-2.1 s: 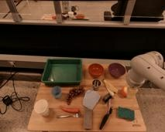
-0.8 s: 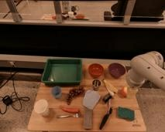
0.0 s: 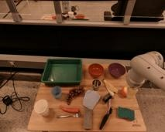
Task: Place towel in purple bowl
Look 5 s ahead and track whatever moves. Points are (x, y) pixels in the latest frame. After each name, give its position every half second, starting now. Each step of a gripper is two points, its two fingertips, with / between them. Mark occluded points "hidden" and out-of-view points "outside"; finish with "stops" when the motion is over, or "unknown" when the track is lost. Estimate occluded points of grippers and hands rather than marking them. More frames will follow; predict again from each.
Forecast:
robot's right gripper: (128, 96)/(124, 78) (127, 97)/(122, 78) (119, 98)/(113, 79) (115, 99)/(109, 80) (115, 100)/(108, 81) (103, 108)/(95, 90) (96, 109)/(88, 92) (97, 109)/(88, 92) (94, 107)/(86, 91) (93, 106)/(85, 90) (92, 105)/(84, 90)

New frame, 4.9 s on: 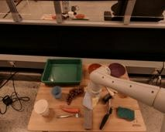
light blue-gray towel: (91, 99) (91, 99) (91, 99) (91, 99) (91, 99) (91, 99) (91, 99) (90, 99) (90, 99) (89, 99) (88, 98)
robot's right gripper: (92, 106)/(84, 91) (93, 105)/(85, 90) (95, 104)/(87, 89) (95, 104)/(87, 90) (92, 100)/(89, 94) (92, 100)/(88, 94) (94, 103)/(87, 91) (93, 103)/(86, 91) (93, 103)/(85, 92) (91, 101)/(87, 94) (90, 98)/(89, 96)

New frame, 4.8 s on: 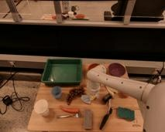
light blue-gray towel: (88, 98) (88, 98) (86, 94) (87, 92) (88, 90) (90, 84) (93, 77) (95, 75) (100, 71) (104, 69) (106, 68)
robot's right gripper: (90, 99)/(88, 96) (90, 98)/(89, 96) (90, 94)/(88, 92) (91, 91)/(90, 89) (91, 91)/(90, 89) (94, 84)/(93, 82) (96, 78)/(95, 76) (98, 76)/(97, 74) (101, 71)/(101, 69) (108, 70)/(108, 68) (108, 70)/(108, 68)

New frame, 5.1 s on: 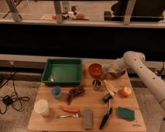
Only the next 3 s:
light blue-gray towel: (106, 68) (108, 67) (110, 65) (112, 64) (113, 65) (115, 70) (115, 70)
robot's right gripper: (108, 70)/(108, 68) (109, 65)/(110, 63) (113, 65)/(114, 63) (113, 67)/(114, 61) (112, 71)/(116, 58) stops

